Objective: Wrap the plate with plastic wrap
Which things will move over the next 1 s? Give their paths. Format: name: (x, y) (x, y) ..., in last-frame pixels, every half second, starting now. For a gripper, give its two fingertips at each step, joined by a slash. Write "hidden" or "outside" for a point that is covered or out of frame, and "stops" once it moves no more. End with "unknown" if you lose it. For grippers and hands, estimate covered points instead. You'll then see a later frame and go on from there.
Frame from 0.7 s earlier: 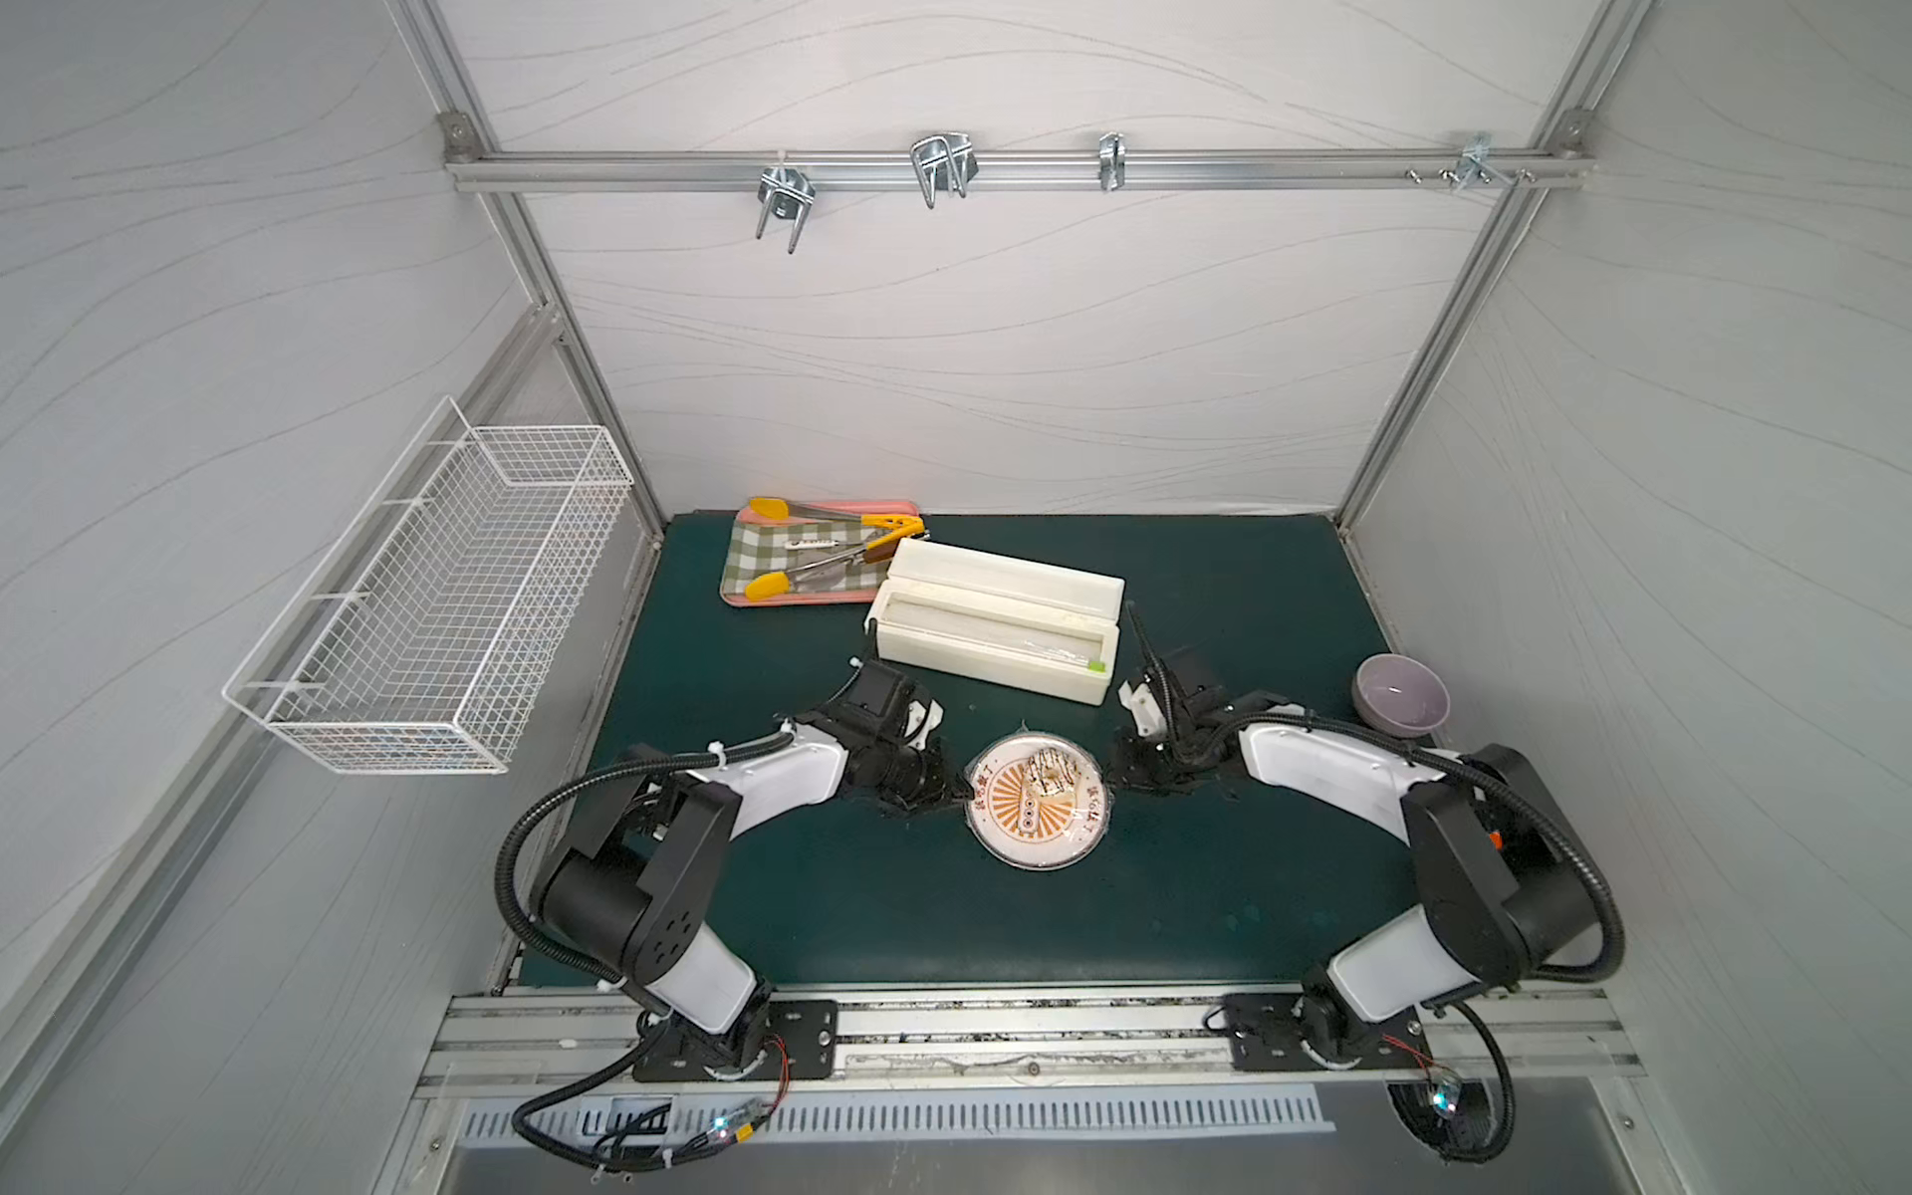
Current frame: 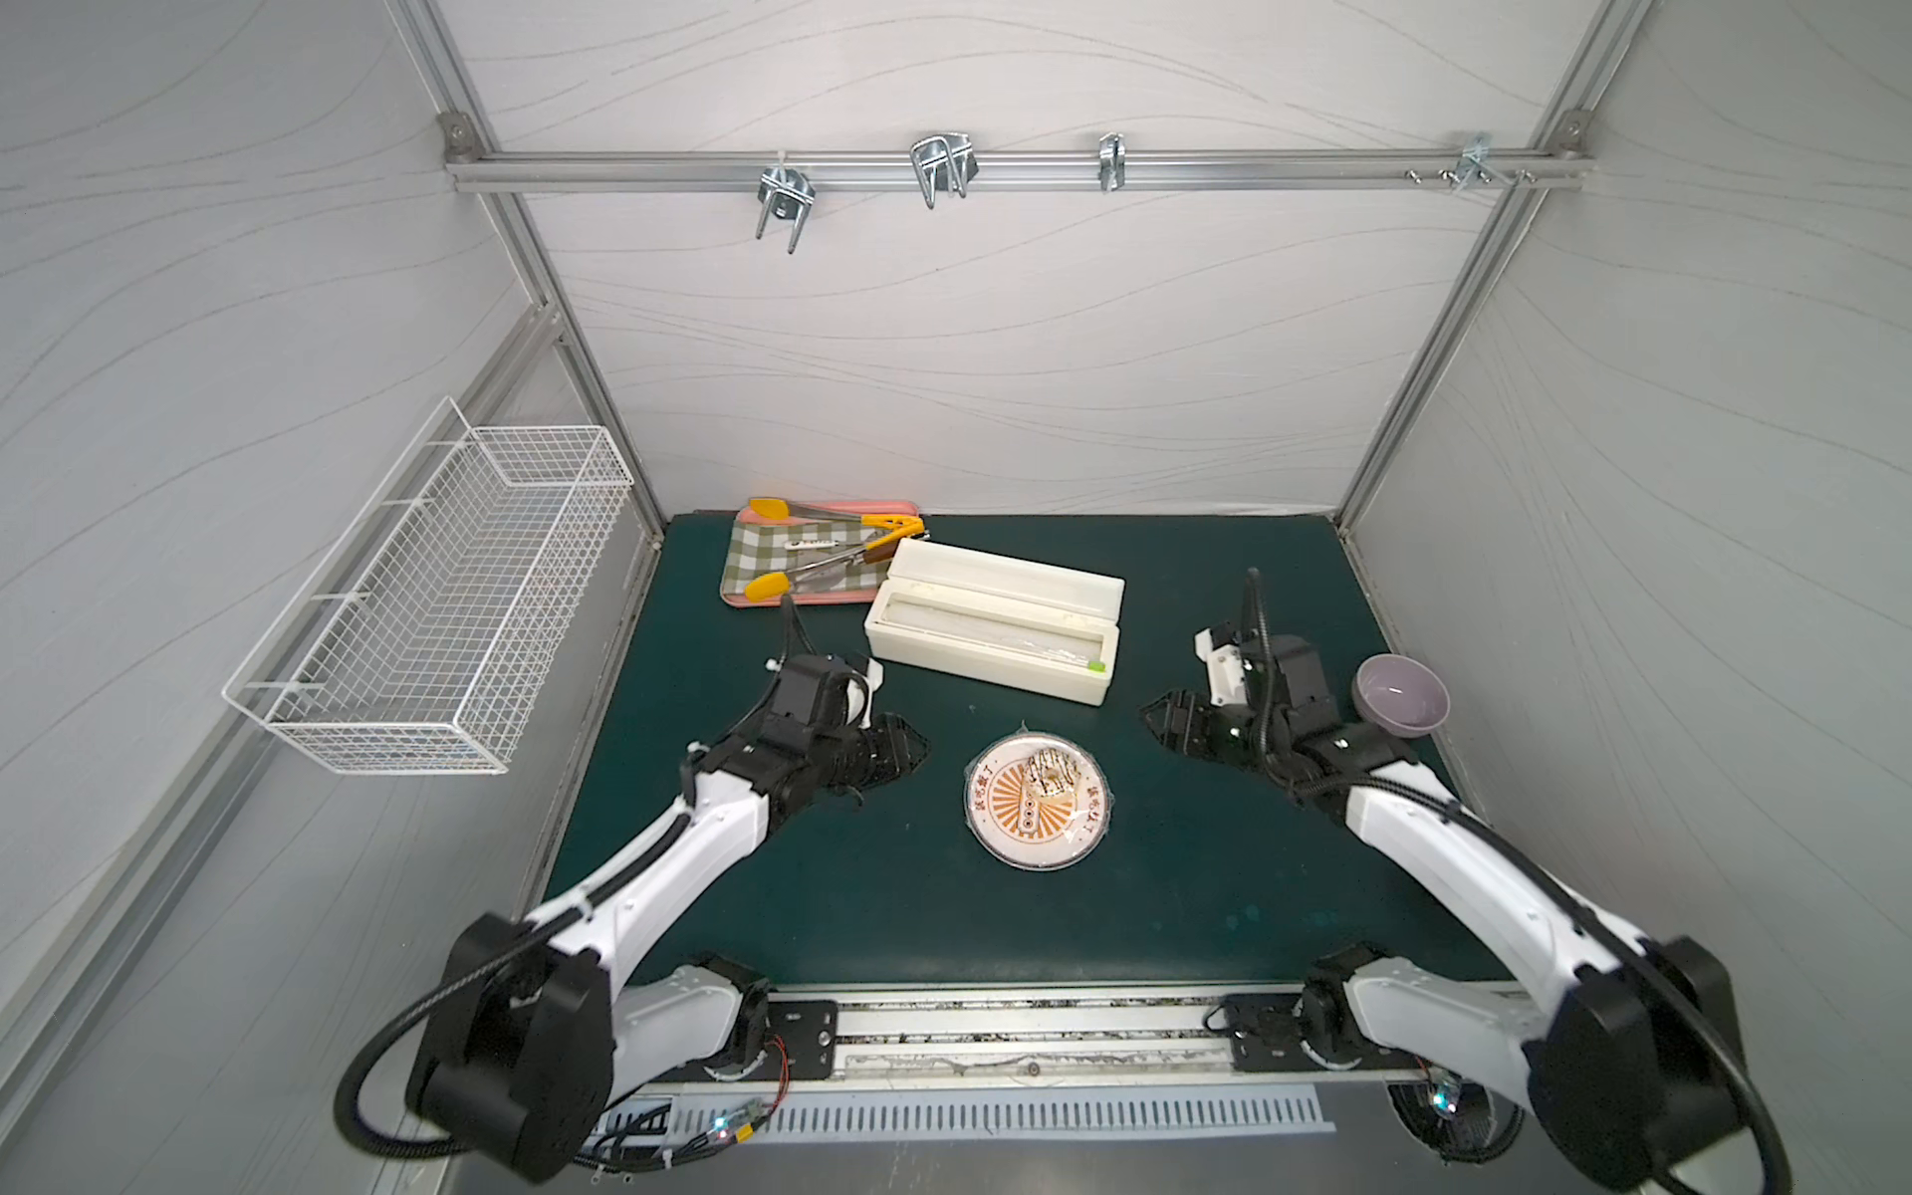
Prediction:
robot's left gripper: (915, 754)/(934, 748) (763, 675)/(808, 668) (735, 705)/(788, 697)
robot's right gripper: (1135, 716)/(1169, 723) (1250, 657)/(1329, 674) (1231, 681)/(1302, 691)

